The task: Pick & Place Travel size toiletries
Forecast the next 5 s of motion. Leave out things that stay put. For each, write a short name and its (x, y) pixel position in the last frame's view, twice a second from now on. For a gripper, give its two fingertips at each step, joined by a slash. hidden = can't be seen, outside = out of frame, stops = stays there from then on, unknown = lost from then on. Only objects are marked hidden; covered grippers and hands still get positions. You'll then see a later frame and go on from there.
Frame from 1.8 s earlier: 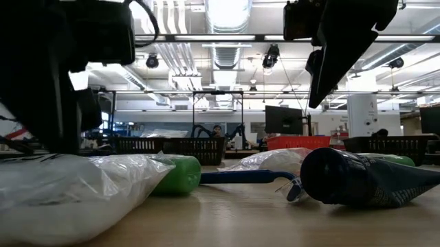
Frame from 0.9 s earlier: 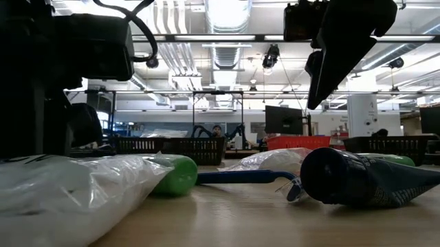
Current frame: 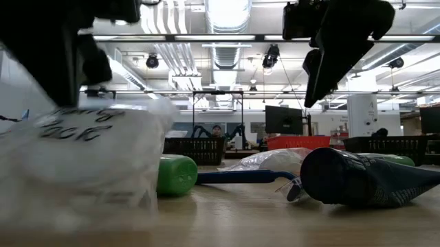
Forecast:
white vanity pack in clear wrapper: (82, 165) (132, 85) (148, 103) (151, 108) (146, 106) (148, 115) (150, 124) (151, 130) stops
robot's left gripper: (76, 100)/(75, 100) (115, 55)/(115, 55) (135, 78)/(135, 78) (141, 92)/(141, 92) (136, 82)/(136, 82) (136, 102)/(136, 102) (140, 113)/(140, 113) (142, 106)/(143, 110) (154, 74)/(155, 69) (137, 74)/(135, 64) (109, 83)/(105, 71)
robot's right gripper: (316, 100)/(307, 107) (296, 72)/(296, 81) (295, 70)/(297, 80) (296, 72)/(298, 81) (297, 73)/(298, 82) (297, 73)/(299, 82) (294, 72)/(300, 84) (288, 76)/(299, 88) (303, 109)/(312, 119) (308, 118)/(302, 123) (303, 154)/(279, 138)

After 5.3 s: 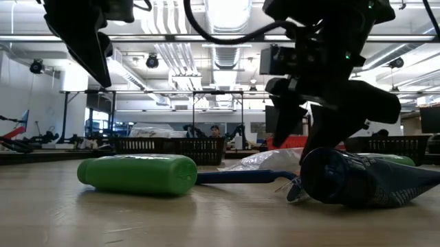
white vanity pack in clear wrapper: (151, 130) (151, 130) (151, 130) (151, 130) (151, 130) (151, 130) (151, 130) (151, 130) (149, 131) (146, 132) (160, 133)
white vanity pack in clear wrapper: (273, 163) (269, 161) (255, 128) (240, 76) (227, 59) (216, 52) (205, 59) (159, 85) (145, 102) (136, 122) (151, 125)
black plastic basket: (148, 151) (148, 151) (148, 151) (148, 151) (148, 151) (148, 151) (148, 151) (148, 151) (146, 151) (144, 151) (158, 152)
robot's left gripper: (107, 85)/(103, 75) (106, 88)/(102, 78) (114, 77)/(110, 65) (163, 47)/(154, 40) (190, 50)/(183, 47) (200, 54)/(197, 53) (190, 63)/(190, 63) (143, 76)/(143, 76) (130, 100)/(130, 100) (128, 118)/(128, 117) (143, 122)/(143, 122)
robot's right gripper: (301, 165)/(276, 147) (293, 165)/(281, 156) (274, 138)/(274, 138) (255, 66)/(255, 66) (230, 50)/(230, 50) (228, 44)/(228, 44) (229, 46)/(229, 49) (246, 50)/(249, 69) (256, 46)/(260, 65) (258, 51)/(262, 67) (257, 52)/(263, 70)

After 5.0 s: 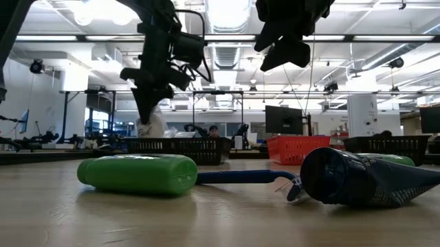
white vanity pack in clear wrapper: (151, 125) (158, 129) (159, 129) (159, 128) (160, 130) stops
robot's left gripper: (143, 122)/(143, 122) (153, 123)/(151, 123) (155, 106)/(152, 107) (154, 98)/(151, 97) (165, 118)/(163, 119) (166, 132)/(165, 134) (165, 124)/(164, 127) (169, 93)/(170, 92) (158, 66)/(160, 62) (155, 55)/(156, 51) (150, 45)/(151, 38)
robot's right gripper: (257, 52)/(263, 70) (257, 53)/(263, 72) (259, 56)/(264, 73) (259, 59)/(265, 75) (262, 64)/(268, 80) (262, 65)/(268, 82) (260, 64)/(267, 81) (260, 63)/(268, 83) (259, 61)/(268, 84) (262, 53)/(270, 80) (265, 51)/(272, 77)

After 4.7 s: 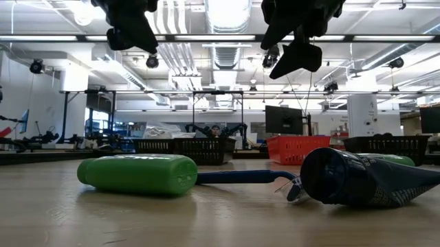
robot's left gripper: (154, 52)/(155, 47) (148, 46)/(149, 39) (165, 65)/(167, 55) (161, 70)/(165, 59) (104, 77)/(101, 72) (108, 58)/(103, 55) (88, 71)/(83, 69) (96, 76)/(92, 74) (99, 80)/(95, 77) (99, 80)/(95, 78) (94, 80)/(88, 78)
robot's right gripper: (264, 51)/(272, 78) (267, 49)/(273, 75) (292, 38)/(291, 70) (304, 36)/(301, 72) (271, 43)/(287, 78) (240, 31)/(266, 65) (227, 21)/(255, 52) (294, 69)/(326, 88) (287, 87)/(305, 110) (279, 78)/(302, 112) (250, 134)/(277, 153)

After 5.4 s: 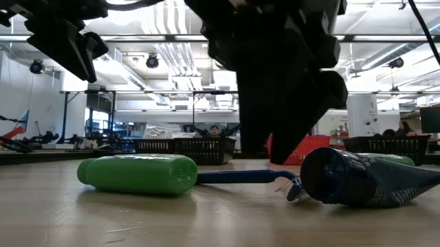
blue disposable razor: (252, 179) (252, 179) (260, 163) (271, 142) (282, 122) (287, 108) (298, 129) hidden hidden hidden hidden
robot's left gripper: (93, 80)/(87, 78) (93, 81)/(87, 78) (93, 80)/(87, 78) (93, 80)/(87, 78) (94, 80)/(88, 78) (102, 80)/(96, 78) (112, 85)/(110, 84) (115, 87)/(114, 86) stops
robot's right gripper: (253, 158)/(276, 164) (253, 176)/(272, 177) (258, 193)/(269, 189) (272, 196)/(276, 196) (272, 133)/(275, 134) (278, 100)/(280, 101) (295, 131)/(298, 131) (293, 139)/(303, 140) (272, 115)/(289, 122) (303, 105)/(319, 114) (330, 81)/(346, 97)

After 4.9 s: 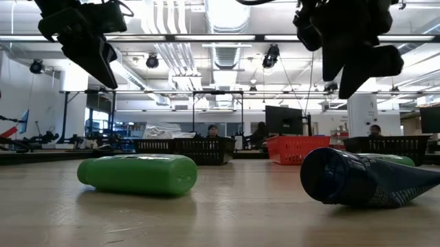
small green bottle: (378, 165) (378, 165) (378, 165) (378, 165) (378, 165) (385, 165) (381, 158) (365, 127) (400, 85) (387, 111) (375, 137)
robot's left gripper: (114, 87)/(112, 86) (114, 85)/(111, 82) (109, 96)/(107, 94) (115, 94)/(113, 91) (114, 95)/(114, 91) (114, 95)/(114, 92) (114, 95)/(114, 92) (115, 95)/(115, 91) (123, 89)/(122, 86) stops
robot's right gripper: (329, 83)/(343, 98) (345, 74)/(356, 90) (372, 75)/(356, 85) (376, 105)/(363, 109) (397, 133)/(355, 137) (413, 176)/(362, 170) (390, 176)/(374, 174) (334, 124)/(341, 128) (396, 84)/(409, 85) (373, 119)/(385, 121) (361, 139)/(374, 142)

